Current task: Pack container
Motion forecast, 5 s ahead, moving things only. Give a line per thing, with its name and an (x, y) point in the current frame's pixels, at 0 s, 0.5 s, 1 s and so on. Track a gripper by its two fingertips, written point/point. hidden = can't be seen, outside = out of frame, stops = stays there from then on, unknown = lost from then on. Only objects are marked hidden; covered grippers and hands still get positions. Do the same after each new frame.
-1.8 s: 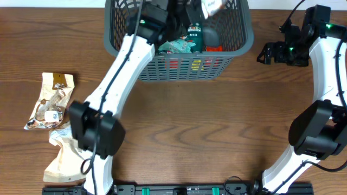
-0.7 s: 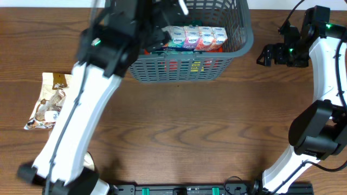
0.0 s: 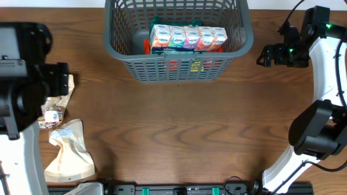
tan and brown snack bag: (51, 101) (51, 101) (51, 101) (52, 101) (53, 100) (55, 98) (48, 41) (132, 19) (152, 23) (151, 31) (145, 36)
robot's left gripper: (2, 74)/(50, 75) (5, 88)/(42, 83) (33, 100)/(62, 99) (45, 108)/(70, 107) (53, 107)/(68, 107) (61, 105)/(64, 105) (46, 38)/(50, 38) outside (158, 11)/(159, 14) (145, 8)/(154, 26) outside/(137, 3)

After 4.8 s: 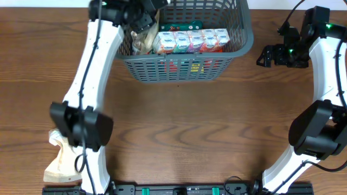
plain cream pouch: (69, 152) (69, 152) (69, 152) (69, 152) (69, 152) (69, 152) (69, 152) (69, 152) (69, 152) (71, 148) (76, 128)
robot's left gripper: outside/(148, 16) (69, 13)/(102, 31) (27, 80)/(68, 80) (31, 154)/(74, 147) (41, 150)/(77, 139) (46, 144)/(77, 131) (53, 141)/(80, 127) (55, 153)/(80, 136) (50, 153)/(73, 134) (59, 143)/(81, 127) (72, 136)/(80, 131)

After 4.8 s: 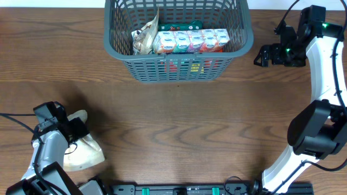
plain cream pouch: (76, 142) (76, 99) (75, 55) (141, 30) (185, 21) (191, 22) (192, 24) stops
robot's left gripper: (68, 138)/(82, 129) (78, 125)/(80, 123) (53, 37)/(56, 36) outside outside (198, 13)/(199, 16) (193, 8)/(200, 26) outside/(158, 5) (56, 26)/(92, 31) (59, 55)/(93, 60) (74, 98)/(105, 102)
robot's right gripper: (257, 62)/(282, 62) (257, 62)/(282, 63) (257, 63)/(282, 63) (257, 63)/(282, 64) (255, 64)/(279, 66) (255, 66)/(278, 67) (255, 66)/(278, 68) (261, 45)/(286, 46) (283, 5)/(318, 3) (278, 38)/(314, 37) (261, 69)/(298, 63)

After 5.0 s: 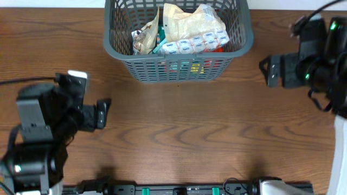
robot's left gripper: (73, 96)/(105, 101) (79, 108)/(110, 112) (80, 108)/(112, 113) (80, 108)/(112, 113) (80, 108)/(112, 113) (80, 108)/(112, 113) (80, 108)/(112, 113) (80, 108)/(112, 113) (80, 108)/(112, 113) (80, 108)/(112, 113) (79, 114)/(113, 121)
robot's right gripper: (263, 66)/(300, 60) (248, 107)/(280, 104) (246, 111)/(277, 108) (246, 111)/(277, 108) (246, 130)/(277, 126) (239, 116)/(269, 111) (236, 115)/(265, 110) (244, 113)/(273, 112) (247, 112)/(277, 113) stops

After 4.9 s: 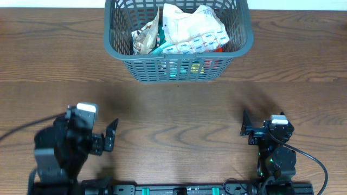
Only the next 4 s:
robot's left gripper: (79, 114)/(113, 120) (84, 114)/(116, 119) (82, 116)/(113, 115) (87, 116)/(116, 114) (93, 115)/(122, 115) stops

